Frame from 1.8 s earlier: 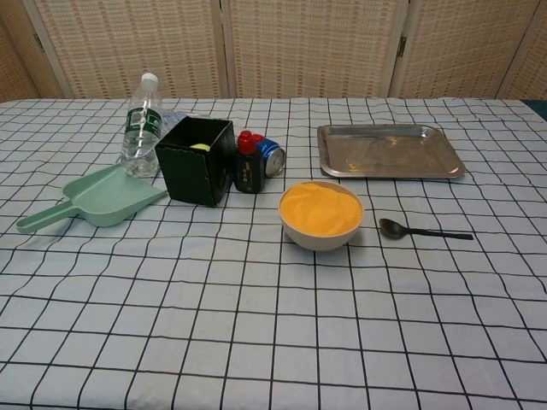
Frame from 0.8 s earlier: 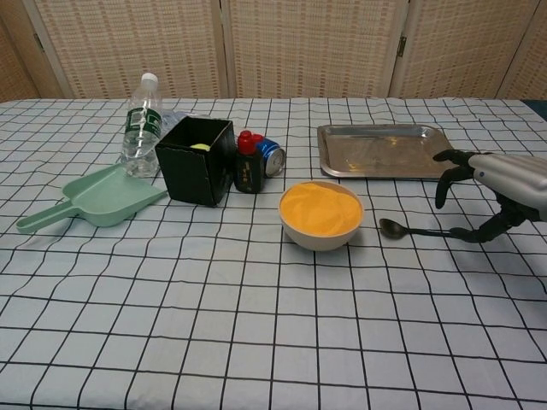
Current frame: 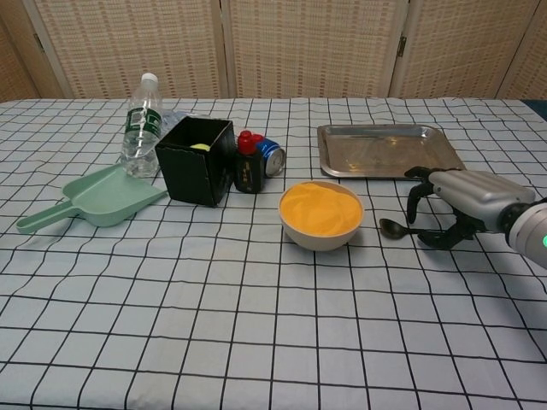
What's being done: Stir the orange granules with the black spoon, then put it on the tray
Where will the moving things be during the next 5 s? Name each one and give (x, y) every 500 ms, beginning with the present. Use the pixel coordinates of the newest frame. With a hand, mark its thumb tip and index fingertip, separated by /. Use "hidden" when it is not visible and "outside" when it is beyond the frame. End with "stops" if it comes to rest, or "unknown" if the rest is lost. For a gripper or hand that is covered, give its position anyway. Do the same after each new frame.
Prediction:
black spoon: (422, 231) (422, 231) (424, 234) (425, 235) (426, 234) (435, 200) (405, 166) (364, 154) (347, 173) (348, 195) (350, 205)
right robot hand: (419, 236)/(411, 222) (413, 239)/(408, 227) (413, 236)/(411, 231) (415, 237)/(412, 235) (415, 237)/(413, 234) (422, 204)/(419, 200) (391, 171)/(388, 166) (351, 161)/(348, 155) (335, 181)/(332, 175) (338, 201)/(334, 195) (355, 203)/(343, 193)

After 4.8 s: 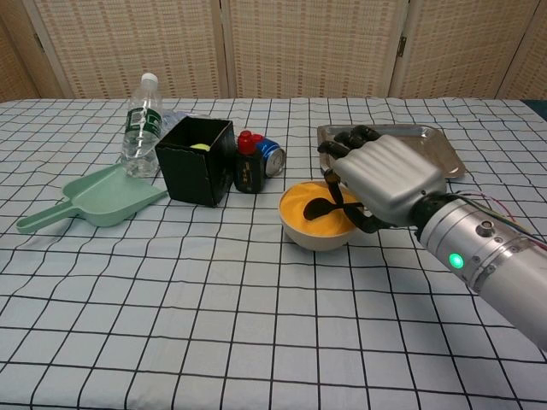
black spoon: (351, 206) (348, 204) (348, 204) (348, 204) (348, 204) (348, 204) (349, 207) (354, 212) (353, 199) (364, 190) (362, 185)
right robot hand: (346, 208)/(340, 204) (368, 196)/(347, 175) (403, 191)/(386, 175) (408, 205)/(393, 186) (398, 208)/(387, 194) (393, 207)/(384, 196) (392, 206)/(387, 200) (395, 206)/(393, 202) (395, 190)/(392, 185) (405, 184)/(402, 179) (401, 184)/(397, 180)

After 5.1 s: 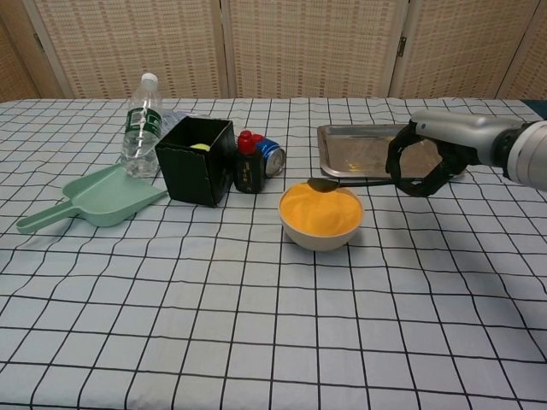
black spoon: (361, 184) (363, 197) (357, 208) (358, 210) (356, 192) (351, 197) (347, 213) (345, 198) (342, 187) (341, 183) (345, 196)
right robot hand: (400, 184)/(395, 180) (404, 195)/(401, 191) (398, 203)/(393, 199) (397, 202)/(393, 198) (393, 181)/(390, 177) (391, 189)/(388, 184) (386, 202)/(382, 198) (384, 188)/(380, 183) (380, 181)/(376, 176) (377, 182)/(373, 177) (383, 194)/(379, 189)

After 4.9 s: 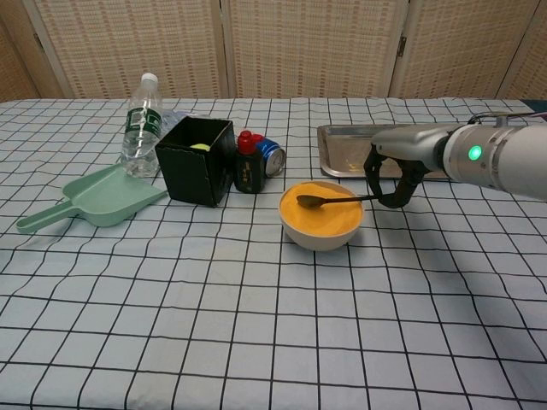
black spoon: (344, 200) (350, 179) (353, 185) (350, 195) (347, 197) (348, 202) (346, 212) (342, 202) (341, 184) (348, 190) (356, 200)
right robot hand: (381, 199)/(377, 194) (388, 174)/(385, 169) (391, 180)/(387, 175) (387, 193)/(383, 188) (385, 193)/(380, 187) (386, 196)/(382, 190) (383, 200)/(379, 195) (379, 186)/(375, 181) (381, 172)/(377, 167) (387, 182)/(384, 177) (395, 195)/(391, 190)

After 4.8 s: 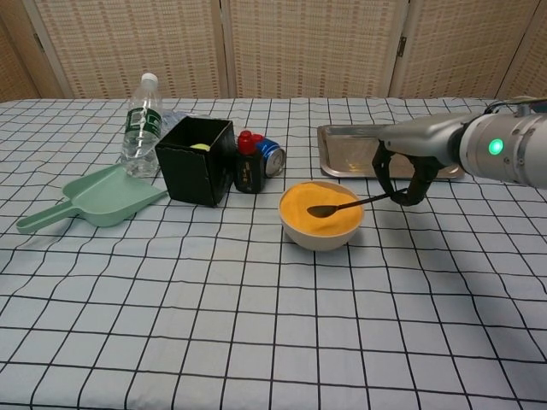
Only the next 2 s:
black spoon: (355, 203) (362, 188) (379, 147) (380, 137) (366, 153)
right robot hand: (392, 196)/(389, 191) (400, 186)/(397, 181) (414, 147)/(411, 141) (413, 139)/(410, 133) (412, 139)/(404, 112)

